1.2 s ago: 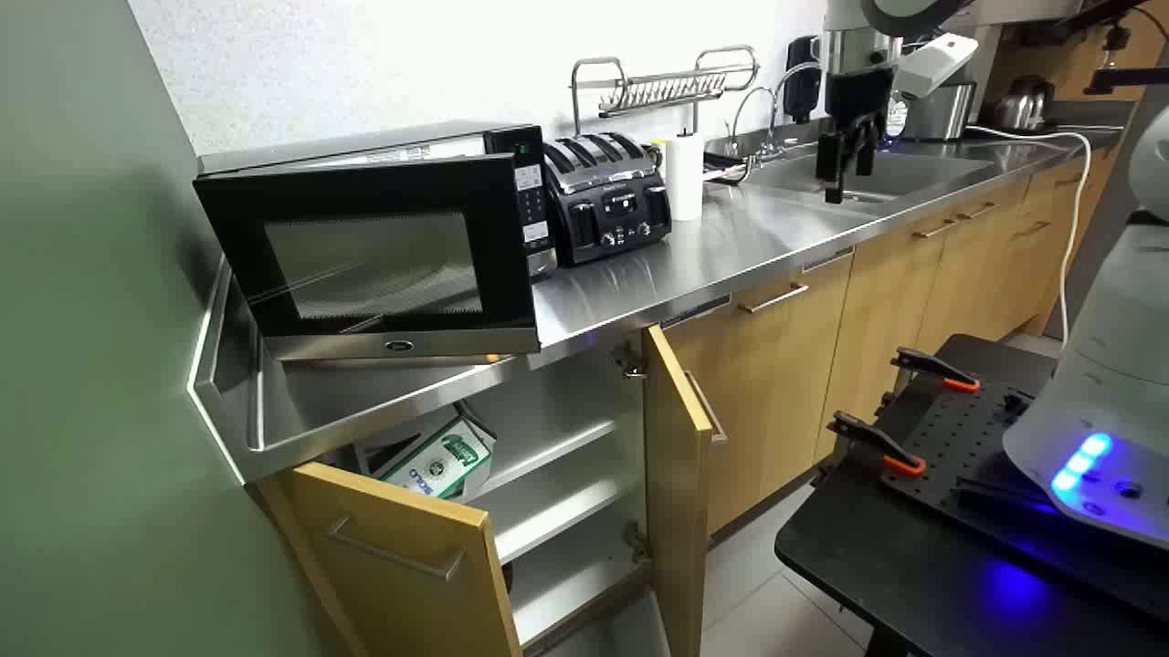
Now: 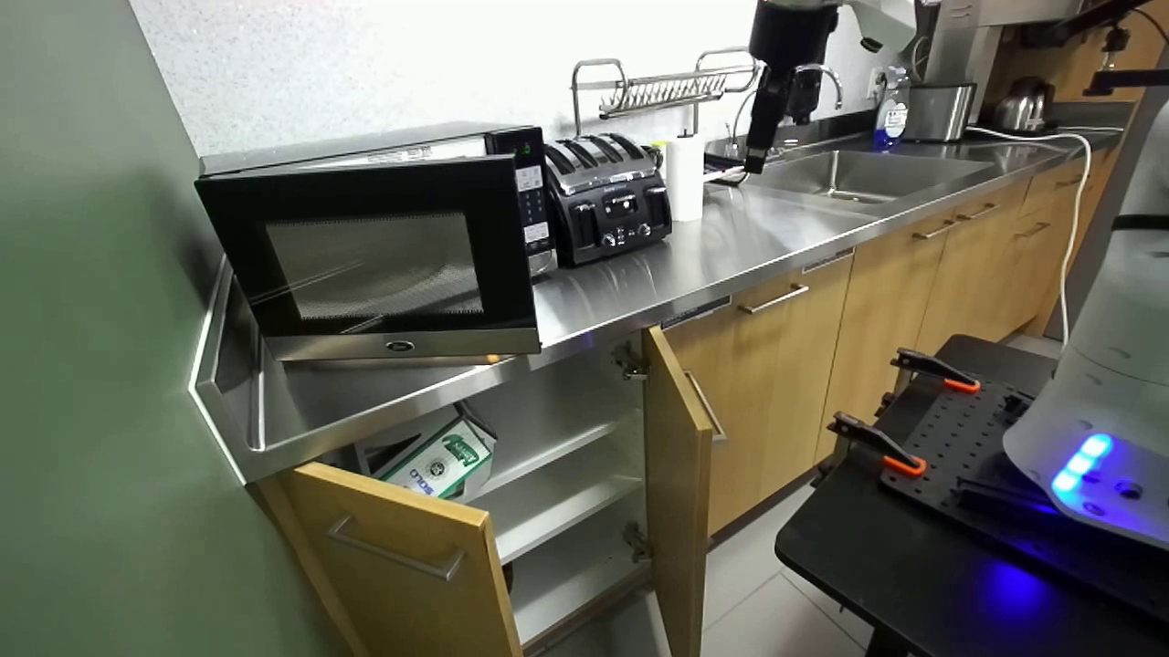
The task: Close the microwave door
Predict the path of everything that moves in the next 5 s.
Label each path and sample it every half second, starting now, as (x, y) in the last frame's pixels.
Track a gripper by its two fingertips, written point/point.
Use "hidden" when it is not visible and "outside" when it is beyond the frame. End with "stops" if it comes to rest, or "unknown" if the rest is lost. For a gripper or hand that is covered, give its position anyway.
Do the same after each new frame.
gripper: (760, 130)/(750, 167) (728, 110)/(727, 153) (676, 87)/(683, 136) (533, 74)/(561, 139) (501, 86)/(533, 152) (475, 88)/(506, 143) (456, 146)/(465, 158) (439, 202)/(439, 202) (443, 182)/(444, 182) (471, 174)/(472, 175) (485, 155)/(485, 156)

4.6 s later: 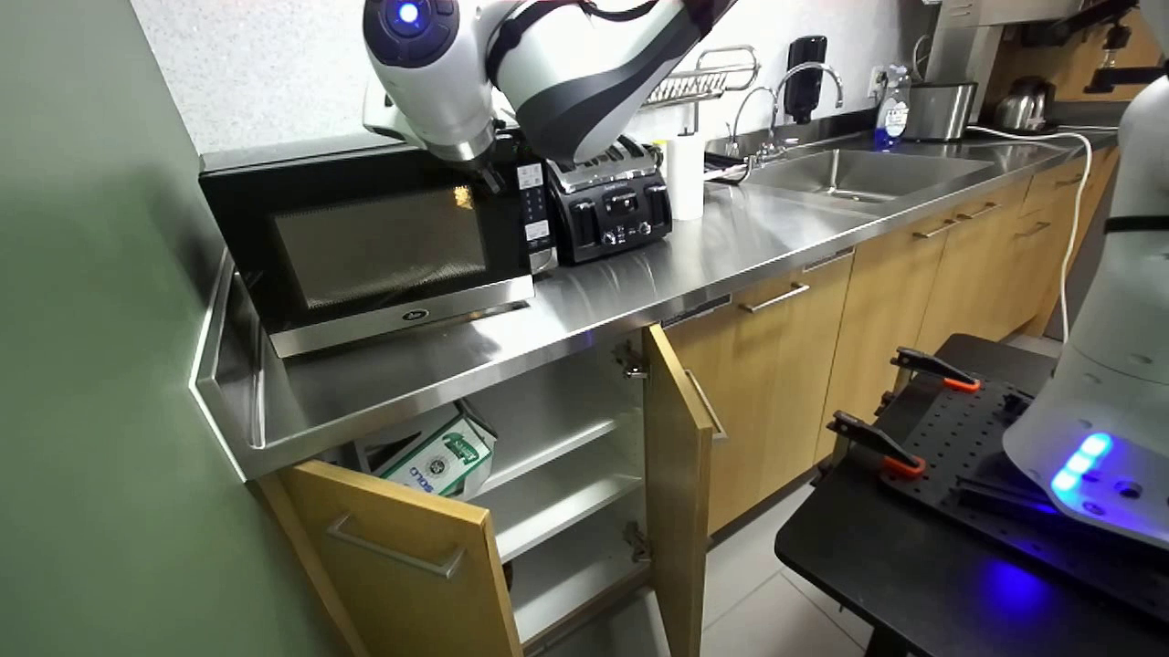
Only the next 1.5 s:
gripper: (476, 174)/(476, 174) (486, 152)/(486, 152) (493, 148)/(493, 148) (495, 138)/(496, 139)

